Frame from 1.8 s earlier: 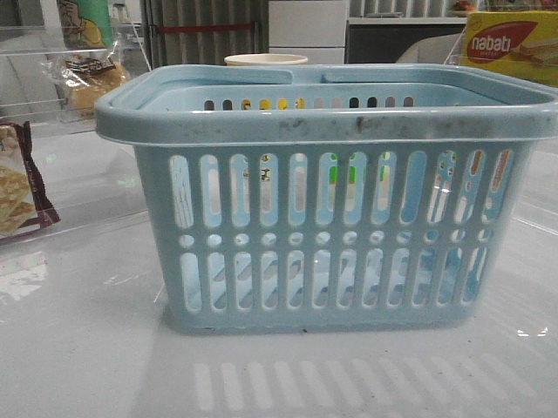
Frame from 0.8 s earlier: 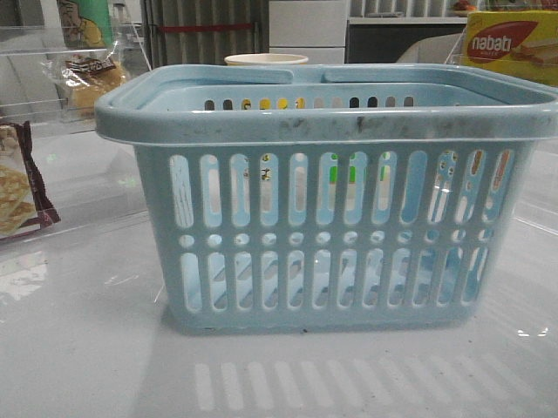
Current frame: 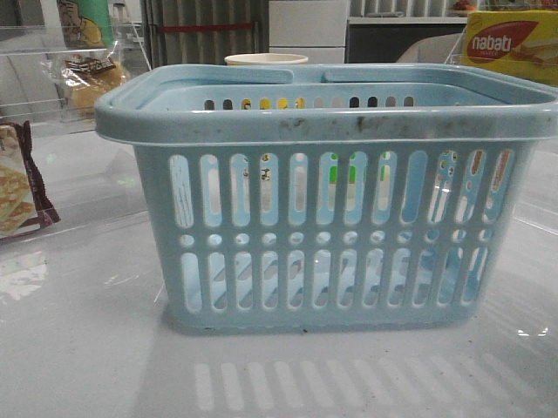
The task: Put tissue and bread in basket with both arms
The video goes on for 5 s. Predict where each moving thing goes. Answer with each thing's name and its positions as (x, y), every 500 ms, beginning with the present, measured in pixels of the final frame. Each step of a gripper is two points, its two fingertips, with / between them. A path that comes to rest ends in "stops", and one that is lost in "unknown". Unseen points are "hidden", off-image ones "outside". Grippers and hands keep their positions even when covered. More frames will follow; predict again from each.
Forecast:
black tissue pack: hidden hidden hidden hidden hidden hidden hidden (353, 86) (415, 245) (392, 276) (392, 276)

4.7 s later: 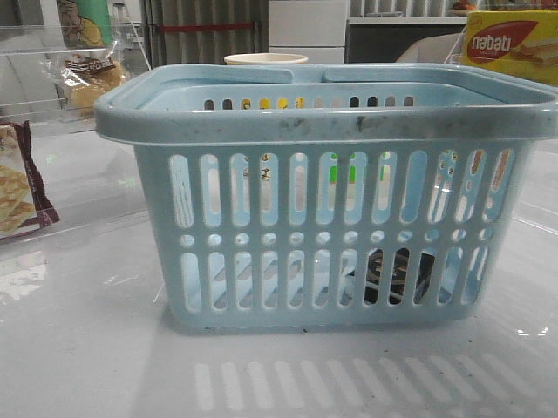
bread in clear wrapper: (90, 83) (90, 83) (90, 83) (91, 83) (93, 83) (100, 54) (108, 17) (181, 13) (276, 131) (257, 226) (255, 235)
left gripper: outside outside outside outside (106, 88)/(112, 57) outside outside outside (279, 71)/(248, 66) outside outside

